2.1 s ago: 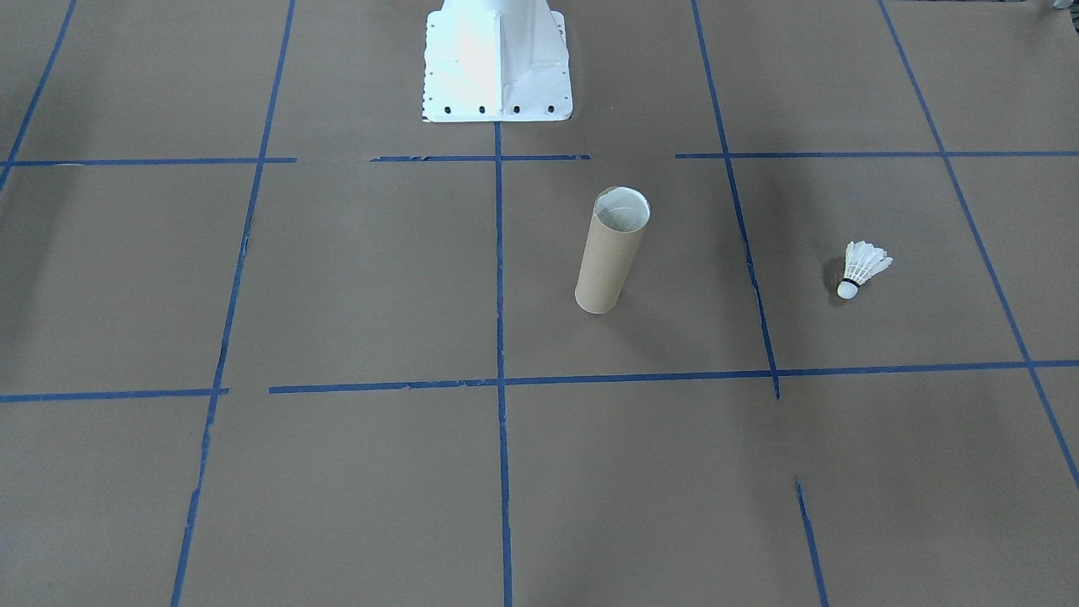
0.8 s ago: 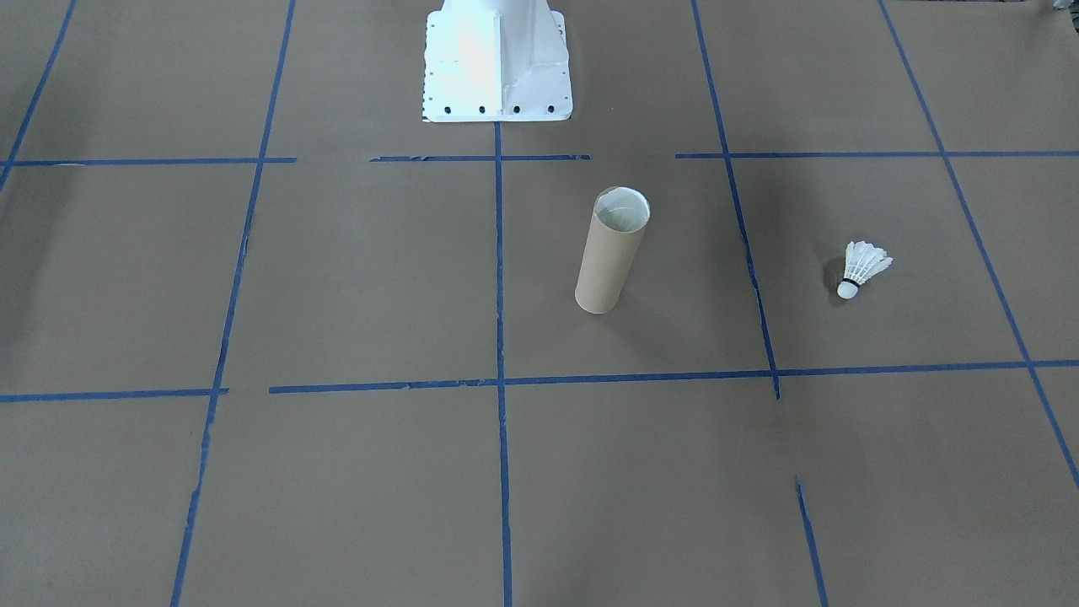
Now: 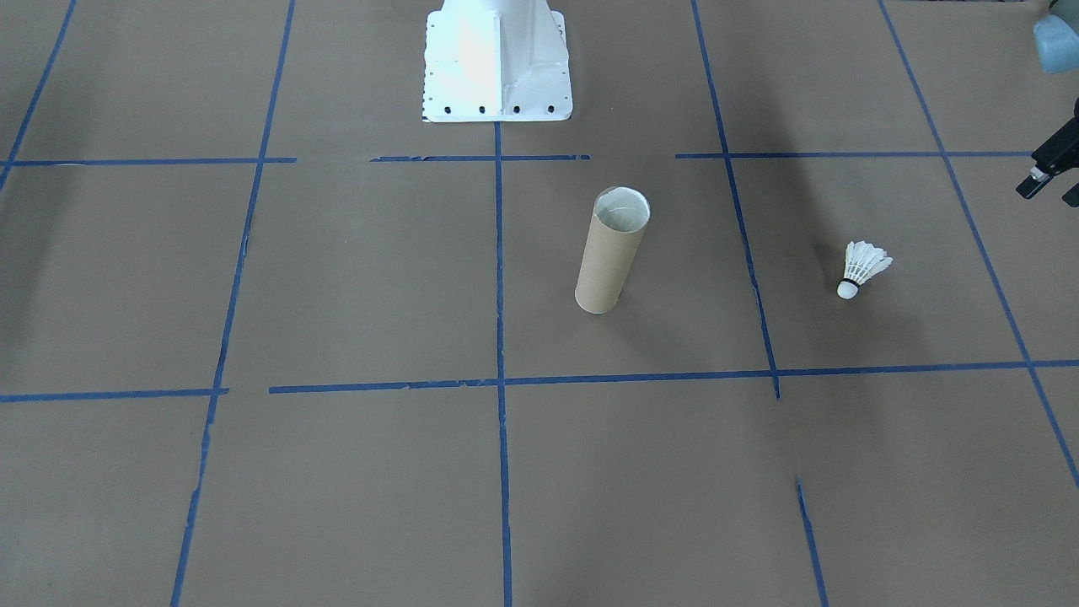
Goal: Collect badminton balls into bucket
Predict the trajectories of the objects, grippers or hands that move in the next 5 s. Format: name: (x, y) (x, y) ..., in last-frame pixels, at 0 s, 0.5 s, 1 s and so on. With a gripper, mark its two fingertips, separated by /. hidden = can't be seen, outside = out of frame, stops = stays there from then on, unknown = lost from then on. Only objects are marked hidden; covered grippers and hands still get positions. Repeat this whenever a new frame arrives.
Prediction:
white shuttlecock: (861, 266) (861, 266) (861, 266) (861, 266) (861, 266) (861, 266) (861, 266) (861, 266) (861, 265) (859, 260) (858, 243)
black two-finger gripper: (1022, 194)/(1067, 202) (986, 189)/(1024, 198) (948, 202)/(977, 204) (913, 216)/(933, 213) (892, 224)/(903, 224) (880, 234)/(887, 234) (877, 246)/(884, 243) (874, 259)/(880, 253) (868, 265)/(876, 257) (861, 260)/(869, 253) (855, 241)/(864, 235)

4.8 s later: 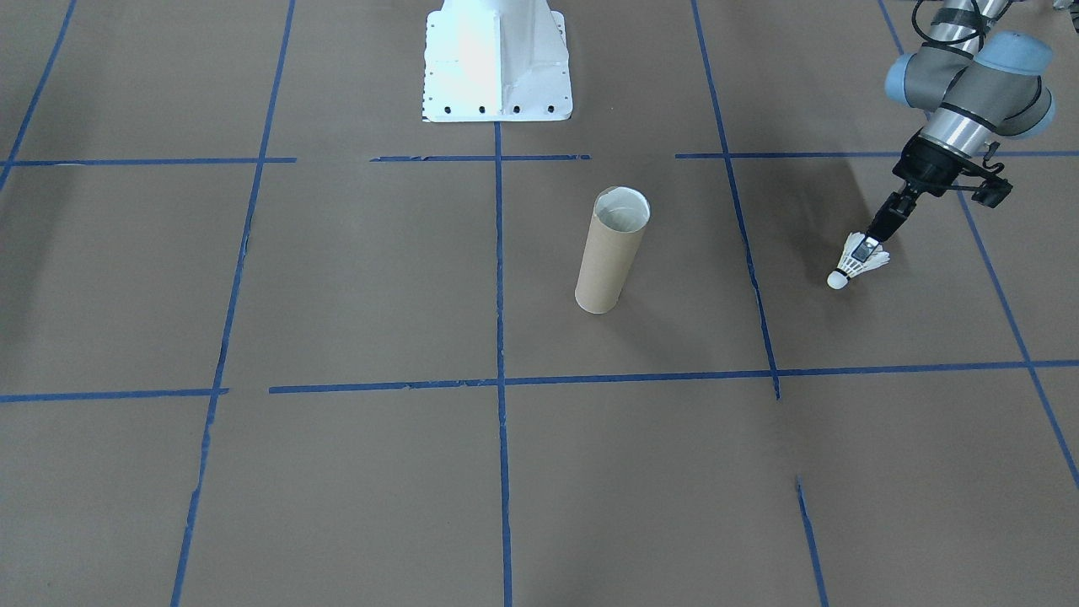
white shuttlecock: (858, 258) (857, 224) (857, 190) (850, 172) (842, 158) (833, 144) (781, 133) (718, 143) (666, 155) (639, 169) (629, 193)
black two-finger gripper: (856, 258)/(865, 251) (854, 220)/(863, 214) (852, 183)/(860, 176) (840, 163)/(849, 157) (825, 148)/(835, 144) (810, 134)/(820, 131) (754, 128)/(766, 123) (689, 141)/(698, 135) (635, 157)/(645, 151) (608, 169)/(624, 166) (600, 183)/(629, 178)

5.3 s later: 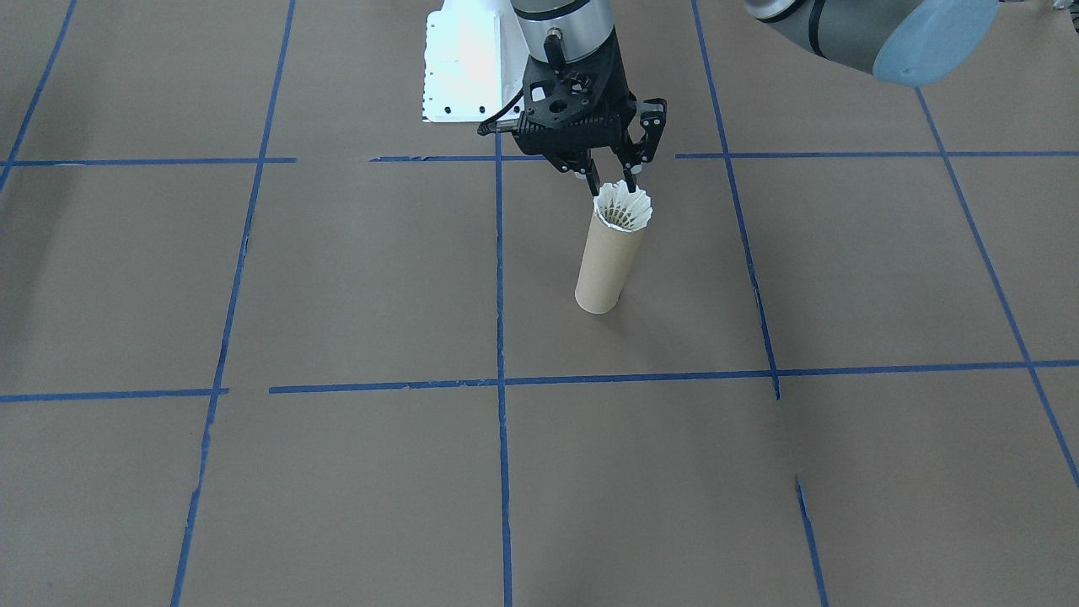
black two-finger gripper: (595, 192)/(632, 187) (595, 161)/(669, 156) (660, 173)/(750, 174) (770, 214)/(860, 226) (880, 256)/(969, 277) outside outside outside outside outside outside

